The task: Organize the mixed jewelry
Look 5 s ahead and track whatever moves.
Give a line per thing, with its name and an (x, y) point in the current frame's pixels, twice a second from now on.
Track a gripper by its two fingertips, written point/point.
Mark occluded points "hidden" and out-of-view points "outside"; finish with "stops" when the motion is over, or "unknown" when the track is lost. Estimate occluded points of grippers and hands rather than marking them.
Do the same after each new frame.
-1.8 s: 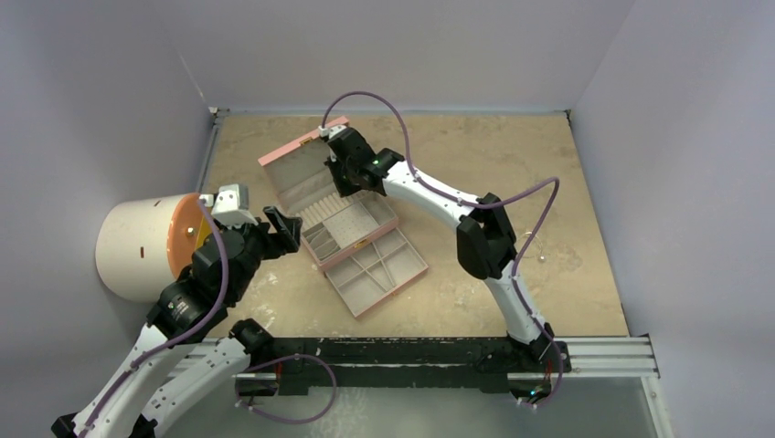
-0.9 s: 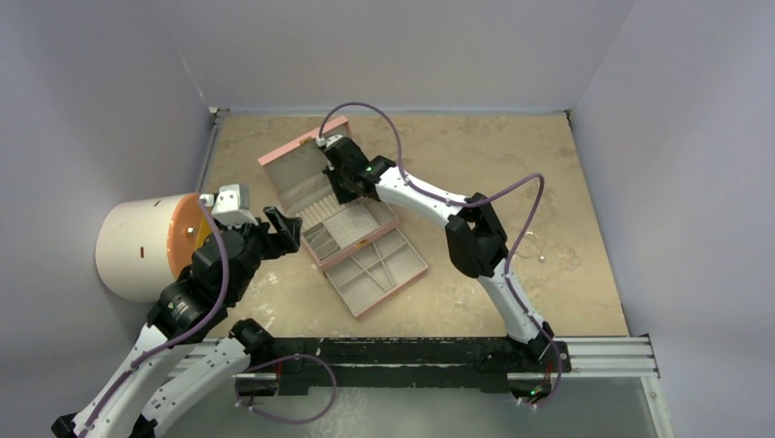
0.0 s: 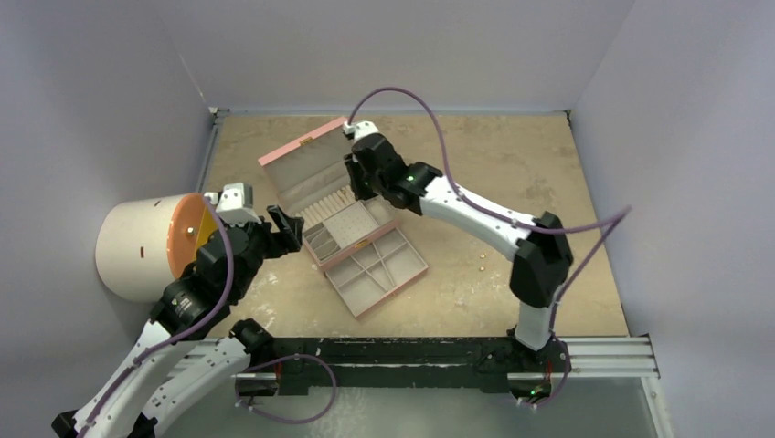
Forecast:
robot's left gripper: (271, 221)/(301, 218) (273, 221)/(303, 218) (274, 221)/(304, 218) (273, 221)/(304, 218) (273, 221)/(304, 218) (273, 221)/(304, 217) (273, 221)/(304, 217) (273, 221)/(304, 217) (280, 222)/(310, 220) (301, 216)/(330, 218) (337, 241)/(356, 249)
robot's right gripper: (354, 185)/(361, 182) (426, 186)/(433, 185) (433, 190)/(439, 190) (425, 180)/(431, 180) (425, 183)/(429, 183) (426, 186)/(430, 186) (431, 186)/(431, 186) (433, 204)/(433, 204) (422, 220)/(422, 220) (393, 249)/(393, 249) (377, 268)/(377, 268)

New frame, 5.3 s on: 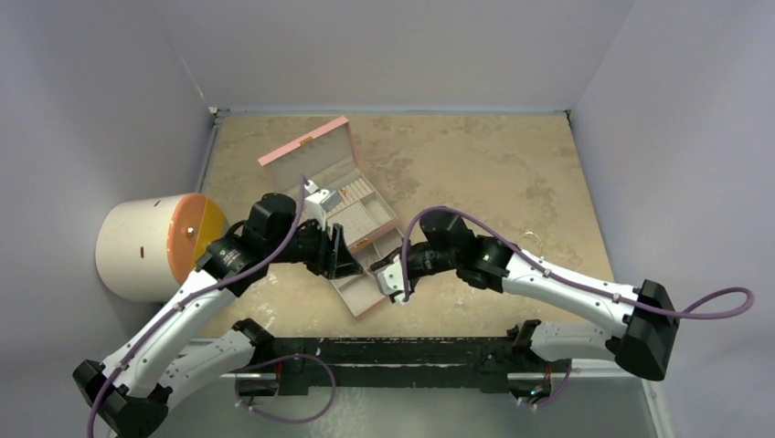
thin gold ring: (367, 270) (366, 271) (364, 272) (364, 270) (363, 259) (362, 235) (360, 224) (360, 224) (359, 227) (358, 227) (360, 218)
robot's left gripper: (351, 263)/(362, 269) (359, 266)/(365, 269) (363, 268)/(364, 269) (363, 267)/(364, 267) (361, 258)/(362, 259) (358, 230)/(358, 230) (356, 219)/(356, 220) (356, 220)/(356, 221) (356, 224)/(356, 225) (356, 225)/(356, 226) (353, 219)/(355, 222)
robot's right gripper: (371, 268)/(371, 268) (366, 275)/(366, 275) (363, 277)/(363, 277) (364, 277)/(363, 275) (379, 271)/(378, 263) (391, 263)/(398, 246) (373, 254)/(379, 240) (365, 232)/(367, 223) (361, 230)/(361, 223) (359, 226)/(359, 225) (361, 223)/(361, 223)

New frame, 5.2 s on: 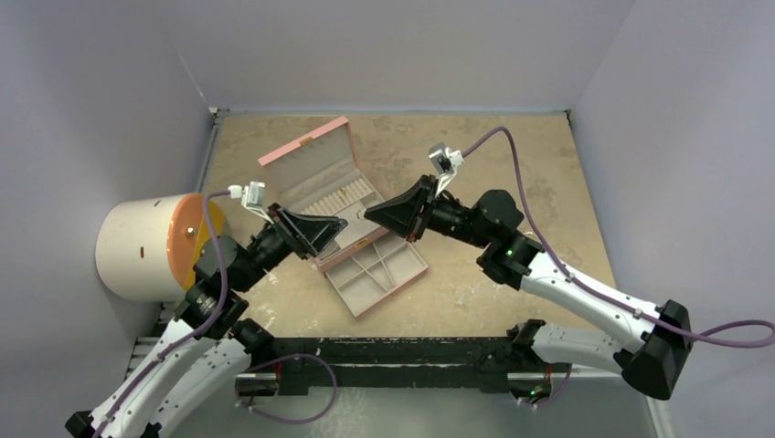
thin gold ring: (361, 214) (351, 178) hidden hidden hidden hidden hidden hidden (337, 198) stops
robot's left gripper: (339, 216)/(345, 218) (295, 220)/(310, 216) (261, 222)/(286, 215) (260, 223)/(286, 216) (262, 224)/(287, 217) (261, 224)/(287, 217) (261, 224)/(287, 217) (261, 224)/(287, 217) (263, 224)/(288, 217) (279, 217)/(305, 213) (289, 212)/(316, 209)
robot's right gripper: (365, 211)/(365, 211) (354, 174)/(354, 174) (337, 182)/(337, 182) (338, 197)/(338, 197) (339, 196)/(339, 196) (339, 200)/(339, 200) (338, 200)/(338, 200) (336, 200)/(341, 197) (361, 189)/(369, 185) (434, 225)/(445, 223) (473, 263)/(481, 264)

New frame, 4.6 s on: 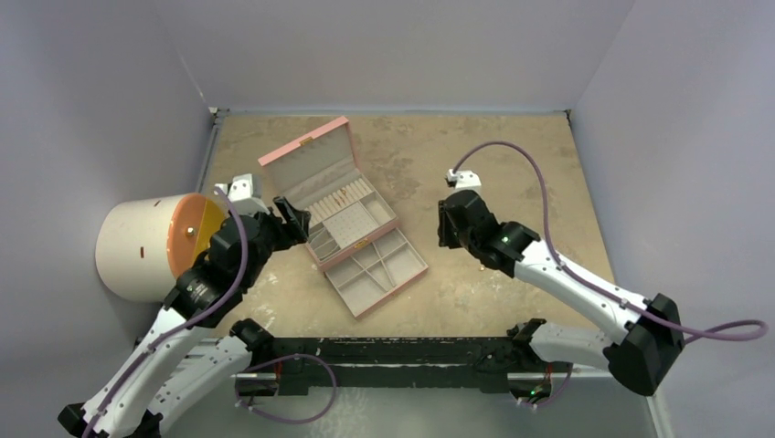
small stud earring: (482, 267) hidden hidden hidden hidden hidden hidden (408, 226) (371, 224) (365, 229) (363, 231)
robot's left gripper: (282, 216)/(308, 212) (289, 212)/(316, 209) (288, 212)/(315, 209) (288, 212)/(314, 209) (288, 212)/(314, 209) (288, 212)/(314, 209) (292, 213)/(318, 210) (315, 214)/(340, 211) (351, 213)/(362, 213) (363, 219)/(365, 222) (364, 223)/(364, 226)
robot's right gripper: (440, 230)/(451, 228) (474, 265)/(481, 266) (479, 265)/(485, 267) (481, 263)/(484, 264) (482, 266)/(483, 267) (481, 265)/(481, 265) (451, 241)/(451, 241) (410, 220)/(410, 220) (375, 223)/(375, 223) (366, 229)/(366, 229) (366, 231)/(366, 231)

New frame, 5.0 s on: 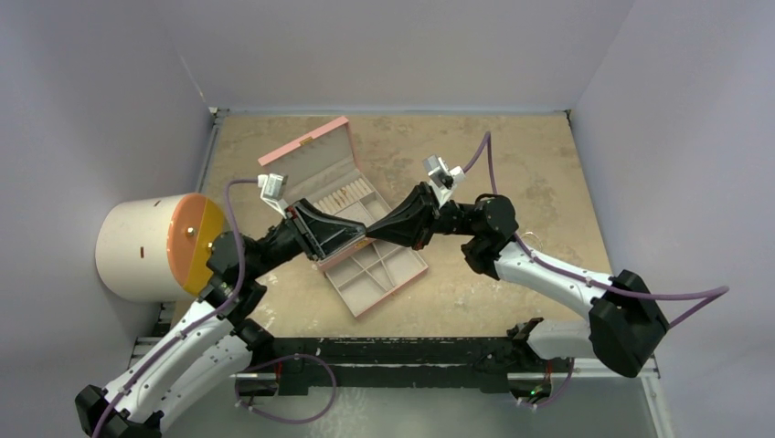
robot's left gripper: (364, 223)/(364, 226) (365, 227)/(365, 228) (365, 227)/(365, 228) (361, 226)/(362, 227) (353, 215)/(355, 215) (349, 225)/(352, 225) (343, 232)/(346, 232) stops
robot's right gripper: (366, 231)/(366, 231) (366, 232)/(366, 232) (366, 232)/(366, 232) (381, 235)/(382, 225) (406, 225)/(413, 218) (413, 232)/(420, 226) stops

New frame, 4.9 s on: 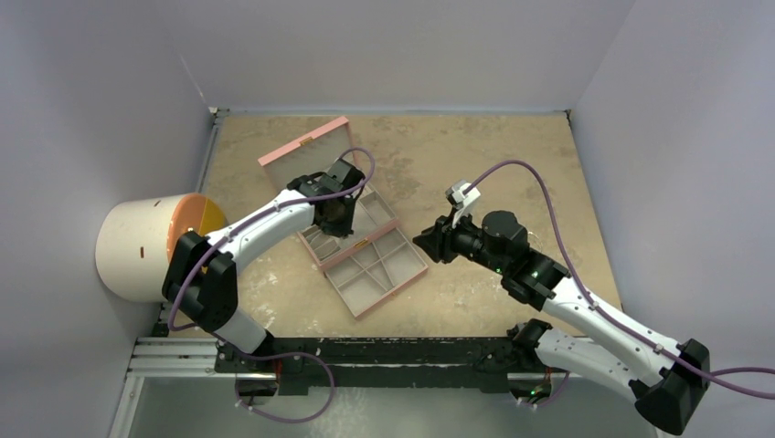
robot's left gripper: (342, 235)/(345, 235) (343, 235)/(346, 235) (343, 236)/(346, 236) (338, 233)/(352, 236) (336, 216)/(351, 218) (347, 223)/(360, 226) (349, 226)/(361, 230) (349, 226)/(360, 230) (349, 226)/(360, 230) (349, 226)/(360, 230) (356, 231)/(365, 234)
robot's right gripper: (414, 238)/(421, 232) (414, 238)/(421, 232) (414, 238)/(421, 232) (415, 240)/(426, 232) (442, 240)/(458, 238) (476, 239)/(489, 243) (482, 248)/(489, 251) (482, 255)/(485, 256) (484, 254)/(484, 254) (469, 242)/(469, 242) (431, 236)/(431, 236)

